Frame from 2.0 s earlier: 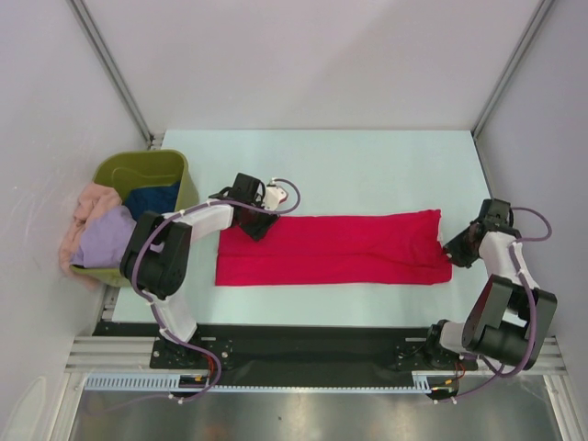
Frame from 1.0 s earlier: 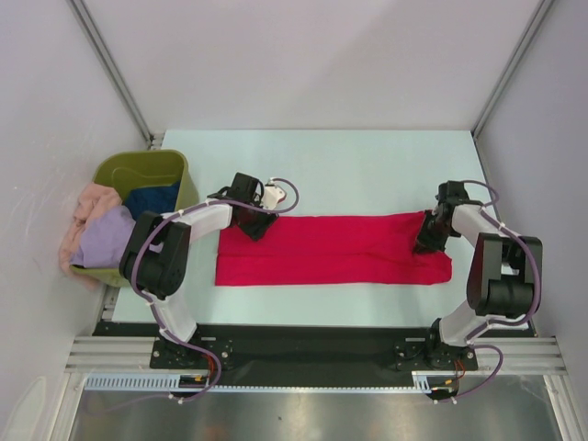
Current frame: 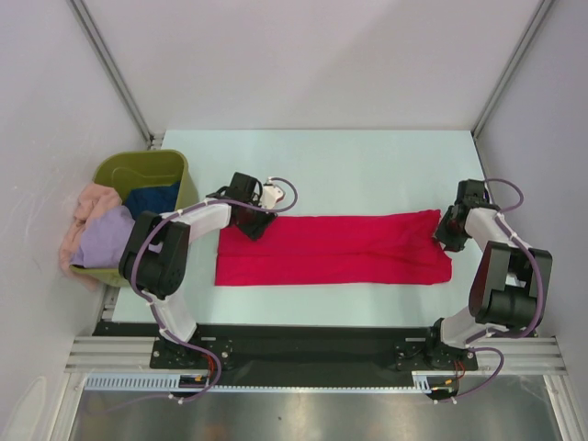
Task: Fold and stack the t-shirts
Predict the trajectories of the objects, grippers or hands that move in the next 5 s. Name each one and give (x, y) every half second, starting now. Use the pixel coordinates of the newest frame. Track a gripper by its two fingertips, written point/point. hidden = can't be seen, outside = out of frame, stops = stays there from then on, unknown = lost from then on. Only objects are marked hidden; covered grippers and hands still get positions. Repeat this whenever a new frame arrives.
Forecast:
red t-shirt: (334, 249) (334, 249) (334, 249) (334, 249) (334, 249) (334, 249) (334, 249) (334, 249) (333, 249) (328, 246) (324, 235)
robot's left gripper: (249, 224)/(260, 235) (236, 211)/(250, 221) (225, 211)/(240, 220) (225, 211)/(240, 220) (225, 211)/(240, 220) (225, 211)/(240, 220) (220, 210)/(235, 219) (211, 212)/(227, 219) (225, 223)/(225, 223) (230, 239)/(230, 239) (262, 270)/(263, 271)
robot's right gripper: (436, 243)/(445, 248) (406, 219)/(413, 221) (391, 232)/(397, 234) (393, 234)/(394, 234) (396, 228)/(396, 228) (384, 220)/(384, 220) (379, 219)/(394, 223) (447, 269)/(457, 282) (445, 272)/(447, 276) (437, 243)/(437, 243) (382, 167)/(382, 167)

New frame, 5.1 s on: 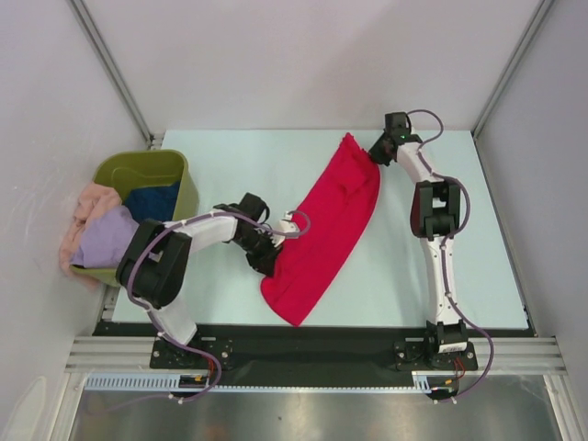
red t-shirt: (323, 232) (336, 225) stops
robot's left gripper: (272, 275)/(273, 276) (301, 284)/(302, 286) (311, 289)/(315, 299) (274, 283)/(274, 309) (297, 289)/(283, 310) (309, 280)/(296, 300) (305, 298)/(305, 298) (298, 312)/(294, 318) (307, 280)/(301, 293) (305, 289)/(305, 289) (296, 309)/(291, 320)
robot's right gripper: (372, 159)/(372, 159) (374, 139)/(374, 139) (367, 132)/(376, 141) (399, 111)/(415, 122) (378, 246)/(394, 254) (360, 301)/(374, 307) (360, 308)/(369, 313) stops

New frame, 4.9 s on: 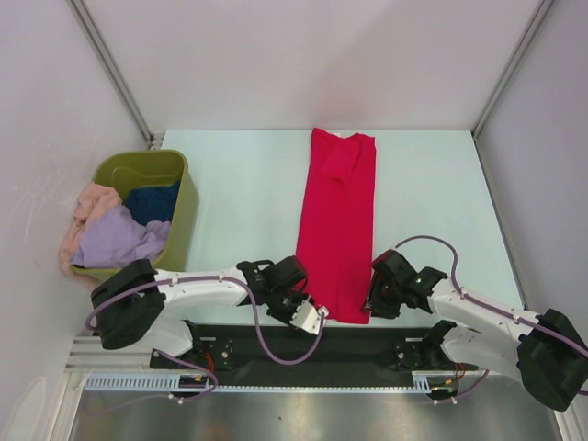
red t-shirt: (336, 229) (336, 229) (336, 229) (337, 215) (337, 196) (339, 191) (339, 191) (339, 191) (339, 191) (339, 191) (339, 197)
robot's left gripper: (298, 309)/(292, 319) (297, 293)/(289, 308) (296, 306)/(293, 310) (303, 249)/(303, 249) (305, 207)/(305, 207) (311, 195)/(311, 195) (296, 169)/(307, 183) (298, 210)/(304, 222) (304, 234)/(306, 246) (301, 239)/(303, 249) (303, 246)/(303, 246)
robot's right gripper: (362, 310)/(371, 314) (366, 314)/(375, 318) (364, 316)/(364, 316) (368, 263)/(368, 263) (367, 214)/(367, 214) (372, 205)/(372, 205) (384, 184)/(395, 190) (356, 202)/(359, 204) (362, 200)/(370, 204) (365, 244)/(376, 249) (371, 251)/(371, 251)

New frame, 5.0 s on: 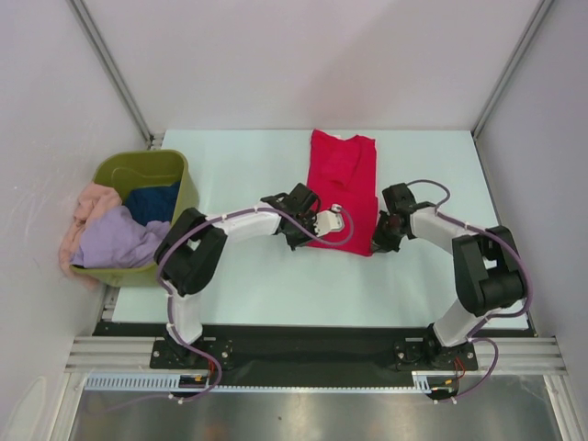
red t-shirt: (340, 194) (329, 244) (325, 243) (327, 231) (326, 228) (326, 228) (326, 228) (327, 226) (331, 221) stops
robot's left gripper: (304, 245)/(304, 245) (281, 294)/(281, 294) (283, 242)/(283, 242) (300, 192)/(300, 192) (291, 178)/(299, 187) (277, 192)/(289, 199) (293, 193)/(301, 197) (304, 193)/(304, 193) (314, 178)/(314, 178) (315, 175)/(315, 175) (300, 173)/(313, 177)
robot's right gripper: (371, 250)/(371, 250) (364, 307)/(364, 307) (366, 261)/(366, 261) (373, 212)/(373, 212) (371, 193)/(381, 200) (355, 225)/(374, 233) (361, 203)/(370, 207) (367, 203)/(367, 203) (376, 205)/(376, 205) (377, 201)/(379, 202) (372, 198)/(389, 209)

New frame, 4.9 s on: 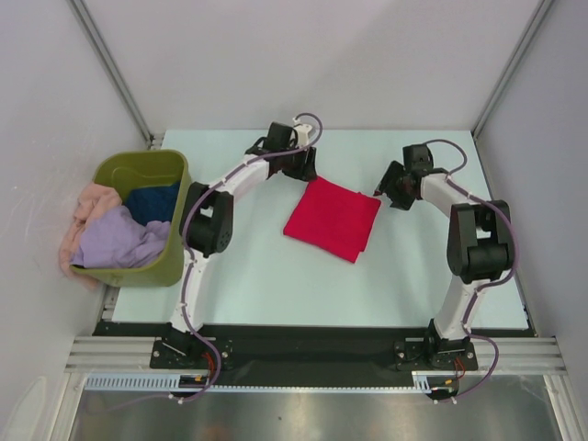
red t-shirt: (333, 219) (332, 219) (338, 216) (360, 204) (398, 183) (433, 166) (442, 164) (448, 162) stops
robot's left gripper: (304, 174)/(316, 177) (281, 180)/(294, 185) (272, 190)/(284, 195) (260, 188)/(272, 193) (257, 189)/(269, 194) (254, 188)/(267, 193) (253, 190)/(266, 194) (251, 189)/(264, 193) (251, 189)/(264, 193) (251, 189)/(264, 194) (246, 188)/(259, 193)
robot's right gripper: (375, 195)/(390, 205) (360, 233)/(370, 240) (373, 227)/(373, 227) (395, 202)/(395, 202) (434, 179)/(434, 179) (467, 164)/(467, 164) (478, 167)/(478, 167) (486, 157)/(487, 158) (467, 142)/(476, 149) (411, 133)/(420, 140) (406, 140)/(417, 145)

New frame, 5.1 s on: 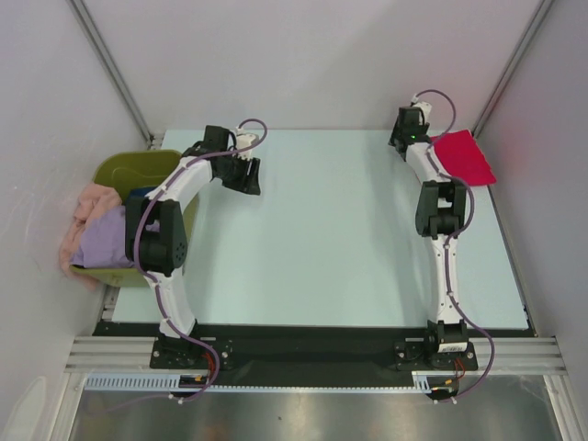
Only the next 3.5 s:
robot's left gripper: (246, 189)/(259, 193) (245, 191)/(258, 194) (243, 190)/(255, 193) (242, 190)/(255, 193) (241, 190)/(254, 193) (241, 190)/(254, 194) (231, 185)/(249, 196) (212, 229)/(234, 244)
robot's right gripper: (398, 141)/(412, 145) (401, 147)/(404, 147) (409, 140)/(411, 140) (416, 131)/(417, 132) (399, 121)/(418, 128) (427, 125)/(445, 135) (431, 169)/(455, 187) (415, 224)/(440, 240)

